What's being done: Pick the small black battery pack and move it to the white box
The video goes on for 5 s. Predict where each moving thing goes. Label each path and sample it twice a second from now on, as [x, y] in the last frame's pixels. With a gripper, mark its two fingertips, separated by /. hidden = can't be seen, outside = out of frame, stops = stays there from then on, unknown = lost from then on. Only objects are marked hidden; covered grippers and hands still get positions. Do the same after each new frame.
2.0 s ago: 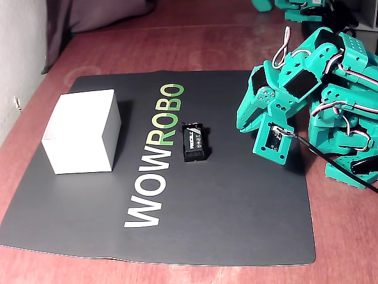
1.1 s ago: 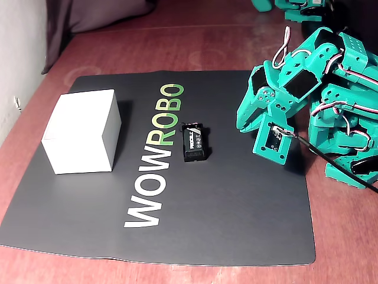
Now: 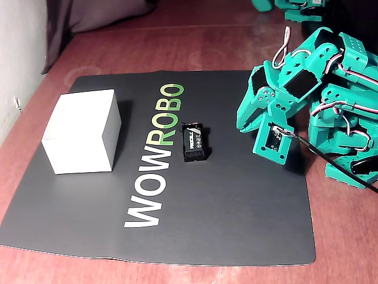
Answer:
gripper: [232, 128]/[232, 128] [232, 128]/[232, 128] [232, 128]/[232, 128] [230, 122]/[230, 122] [226, 107]/[226, 107] [201, 97]/[201, 96] [207, 116]/[205, 101] [201, 122]/[199, 107] [201, 127]/[201, 112] [197, 133]/[196, 118] [193, 140]/[192, 125]

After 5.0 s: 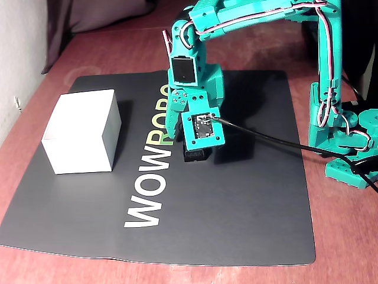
small black battery pack: [194, 143] [194, 143] [194, 143] hidden hidden [192, 133] [160, 110] [118, 85] [90, 80] [80, 92] [75, 108]
gripper: [193, 140]/[192, 125] [198, 150]/[196, 136] [200, 153]/[198, 138] [200, 153]/[198, 144] [200, 152]/[198, 144] [191, 141]/[190, 132] [157, 115]/[157, 106] [118, 90]/[119, 81] [84, 86]/[85, 77] [78, 100]/[80, 91] [75, 105]/[78, 90]

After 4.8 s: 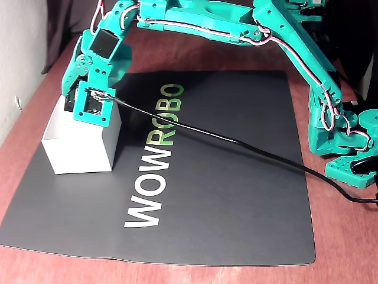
small black battery pack: [76, 95] [74, 128] [74, 135] stops
gripper: [75, 104]/[76, 95] [85, 113]/[88, 95] [90, 109]/[92, 96] [128, 84]/[128, 84] [218, 113]/[218, 113] [238, 116]/[238, 116] [238, 126]/[238, 126] stops

